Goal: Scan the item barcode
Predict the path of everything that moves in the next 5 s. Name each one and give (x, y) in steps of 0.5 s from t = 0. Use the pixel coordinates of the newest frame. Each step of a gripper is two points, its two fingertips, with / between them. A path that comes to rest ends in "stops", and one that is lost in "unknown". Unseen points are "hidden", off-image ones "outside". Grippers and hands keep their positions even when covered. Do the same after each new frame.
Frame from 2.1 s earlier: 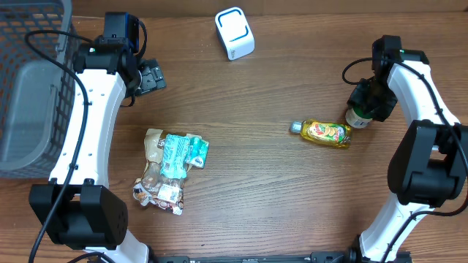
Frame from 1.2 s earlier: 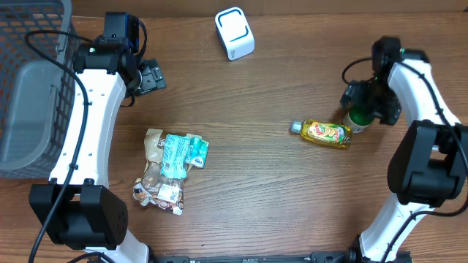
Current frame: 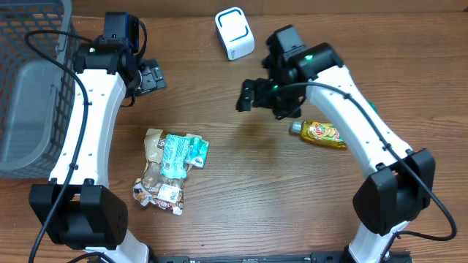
robot's right gripper: (240, 109)/(274, 113) (217, 119)/(252, 121) (205, 134)/(239, 134) (203, 138)/(236, 139) (200, 132)/(227, 134) (186, 141)/(207, 141) (176, 143)/(210, 142) (178, 141)/(212, 140) (182, 139)/(213, 137) (185, 142)/(214, 140) (183, 142)/(214, 141)

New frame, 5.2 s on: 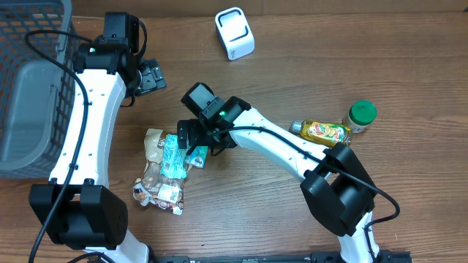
small teal tissue pack: (197, 152) (197, 152) (197, 152) (197, 152) (197, 152) (213, 153) (233, 148) stops
robot's right gripper: (182, 142)/(215, 141) (184, 141)/(212, 141) (189, 145)/(207, 145) (188, 151)/(200, 151) (190, 147)/(203, 148) (210, 152)/(210, 152) (239, 143)/(239, 143) (226, 143)/(248, 144) (236, 135)/(261, 136) (260, 131)/(286, 134) (259, 136)/(281, 139)

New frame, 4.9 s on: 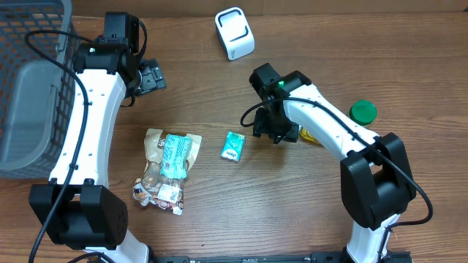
robot's right gripper: (262, 136)/(284, 139) (245, 144)/(258, 148) (241, 147)/(253, 150) (233, 147)/(244, 151) (231, 150)/(240, 154) (236, 142)/(244, 146) (231, 145)/(240, 149) (235, 147)/(241, 151) (235, 147)/(241, 150) (235, 148)/(238, 150) (243, 146)/(243, 146)

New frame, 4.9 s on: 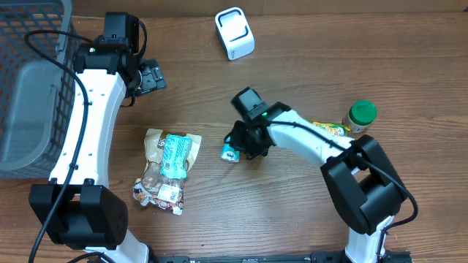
small teal tissue pack: (232, 148) (243, 129) (237, 134) (237, 137) (238, 138) (237, 139) (237, 140) (238, 140) (239, 140) (240, 140) (252, 127)
robot's right gripper: (239, 148)/(240, 148) (248, 128)/(248, 128) (242, 131)/(242, 131) (242, 133)/(242, 133) (243, 134)/(243, 134) (242, 135)/(242, 135) (242, 136)/(242, 136) (245, 135)/(245, 135) (245, 135)/(245, 135) (245, 135)/(245, 135) (253, 123)/(253, 123)

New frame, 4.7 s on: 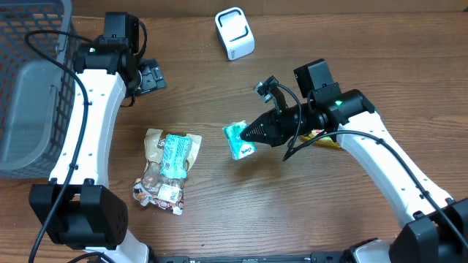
small teal tissue pack: (239, 140) (260, 118) (264, 116) (264, 116) (263, 117) (266, 118) (272, 125) (284, 106) (290, 72) hidden hidden
robot's right gripper: (244, 135)/(244, 135) (266, 114)/(266, 114) (269, 113)/(269, 113) (269, 113)/(269, 113) (268, 113)/(268, 113) (270, 115)/(270, 115) (275, 126)/(276, 126) (290, 111)/(290, 111) (310, 67)/(310, 67) (271, 39)/(271, 38) (249, 21)/(249, 21)

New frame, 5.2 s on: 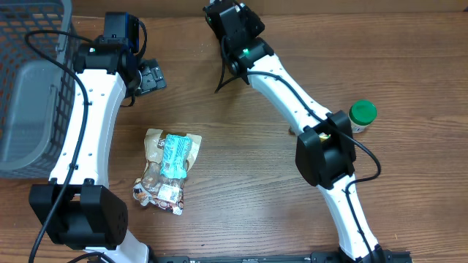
small teal tissue pack: hidden (237, 24) hidden (315, 106) (320, 112) (327, 122) (333, 130) stops
robot's right gripper: (247, 18)/(247, 18) (242, 23)/(242, 23) (247, 29)/(247, 29) (304, 82)/(304, 82) (325, 119)/(327, 119) (317, 127)/(353, 124) (282, 112)/(318, 111) (211, 121)/(230, 123) (176, 150)/(195, 150) (174, 150)/(197, 151) (172, 150)/(199, 151)

